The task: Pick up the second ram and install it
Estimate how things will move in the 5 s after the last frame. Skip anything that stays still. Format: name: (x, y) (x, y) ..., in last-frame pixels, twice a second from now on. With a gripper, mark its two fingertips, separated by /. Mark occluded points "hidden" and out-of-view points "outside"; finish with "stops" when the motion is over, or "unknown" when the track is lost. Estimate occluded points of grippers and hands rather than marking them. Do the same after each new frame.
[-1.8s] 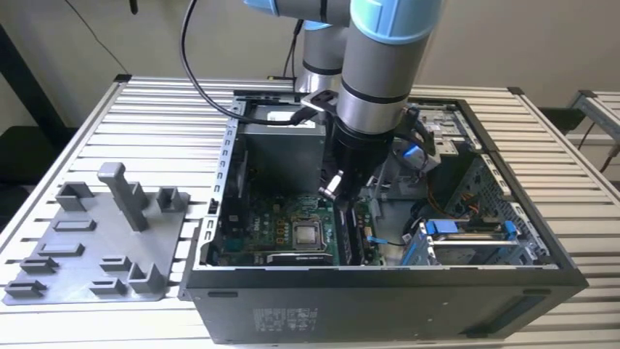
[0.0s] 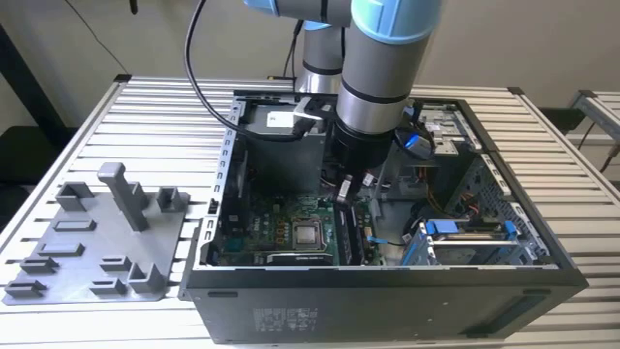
gripper: (344, 207)/(344, 207) (344, 207)/(344, 207) (344, 207)/(344, 207) (343, 208)/(343, 208) (343, 208)/(343, 208) (343, 209)/(343, 209) (347, 211)/(347, 212) stops

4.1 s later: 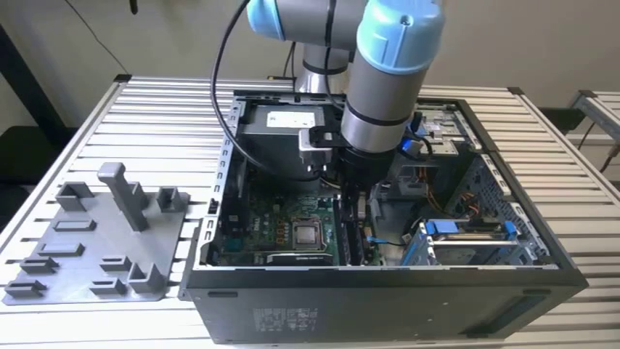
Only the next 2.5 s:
gripper: (346, 219)/(346, 219) (346, 219)/(346, 219) (347, 215)/(347, 215) (348, 210)/(348, 210) (349, 205)/(349, 206) (349, 204)/(349, 204)

